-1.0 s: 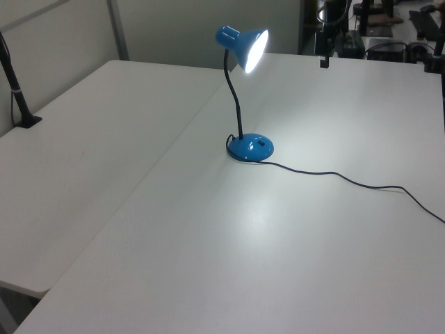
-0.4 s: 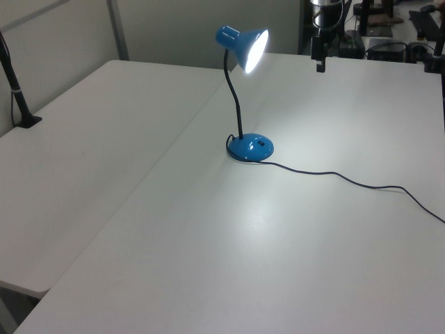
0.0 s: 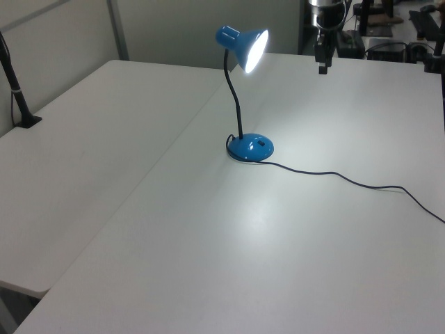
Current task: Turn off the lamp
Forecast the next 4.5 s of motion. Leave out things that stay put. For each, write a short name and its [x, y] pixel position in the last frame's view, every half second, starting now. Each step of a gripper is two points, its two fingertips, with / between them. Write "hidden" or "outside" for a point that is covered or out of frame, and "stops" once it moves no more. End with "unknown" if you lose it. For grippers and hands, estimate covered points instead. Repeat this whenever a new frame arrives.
black robot gripper: [323, 74]/[323, 72] [289, 104]/[290, 102] [274, 127]/[274, 125] [263, 142]/[263, 140] [259, 148]/[260, 146] [259, 145]/[260, 143] [263, 147]/[263, 145] [272, 149]/[273, 147] [303, 116]/[303, 114] [327, 86]/[327, 83]

